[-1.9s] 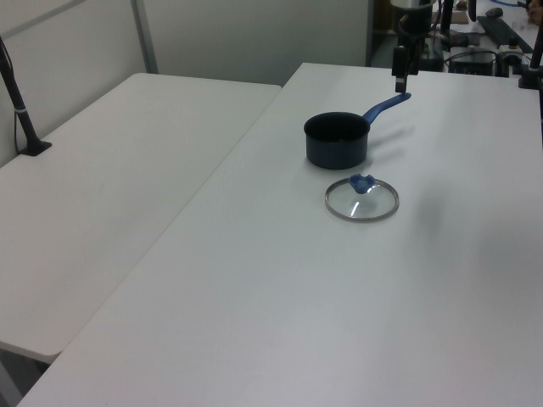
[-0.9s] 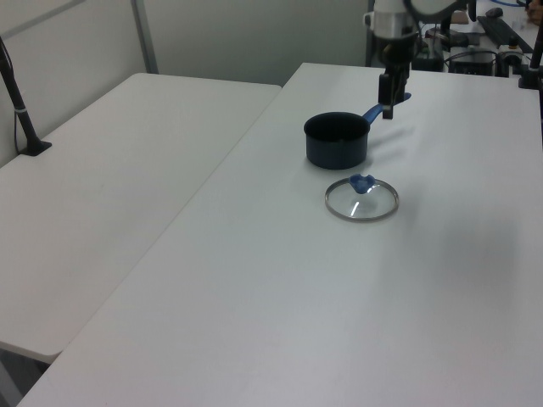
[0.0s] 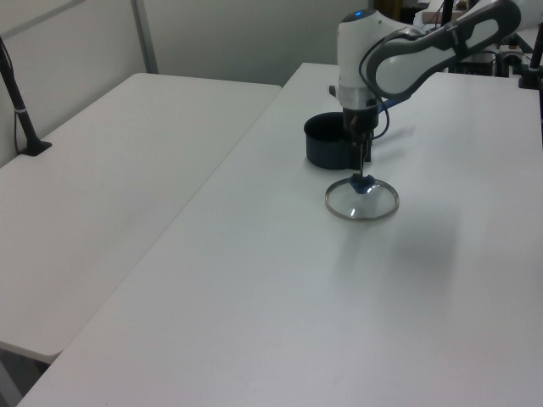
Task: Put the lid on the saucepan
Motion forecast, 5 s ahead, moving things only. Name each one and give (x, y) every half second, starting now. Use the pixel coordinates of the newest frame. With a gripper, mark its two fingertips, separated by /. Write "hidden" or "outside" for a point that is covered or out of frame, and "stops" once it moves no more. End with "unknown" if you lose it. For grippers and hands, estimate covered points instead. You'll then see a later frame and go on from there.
glass lid with blue knob: (361, 198) (361, 198) (361, 198) (362, 195) (367, 174) (372, 152) (371, 128) (365, 122) (351, 121) (345, 121) (340, 123)
gripper: (366, 162)/(358, 181) (361, 174)/(353, 192) (361, 179)/(356, 194) (360, 181)/(356, 194) (359, 173)/(354, 185) (376, 133)/(370, 145) (376, 106)/(368, 114) (370, 102)/(361, 110) (357, 104)/(347, 112) (352, 103)/(342, 111) (346, 107)/(335, 115)

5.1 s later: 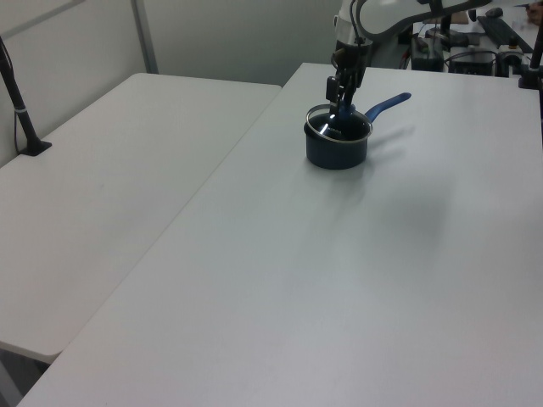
gripper: (346, 107)/(334, 115) (343, 110)/(331, 117) (341, 112)/(329, 120) (340, 111)/(328, 119) (339, 110)/(327, 118) (339, 111)/(327, 118) (339, 110)/(327, 118) (341, 108)/(330, 116) (343, 107)/(331, 116) (349, 101)/(331, 113) (378, 59)/(360, 70)

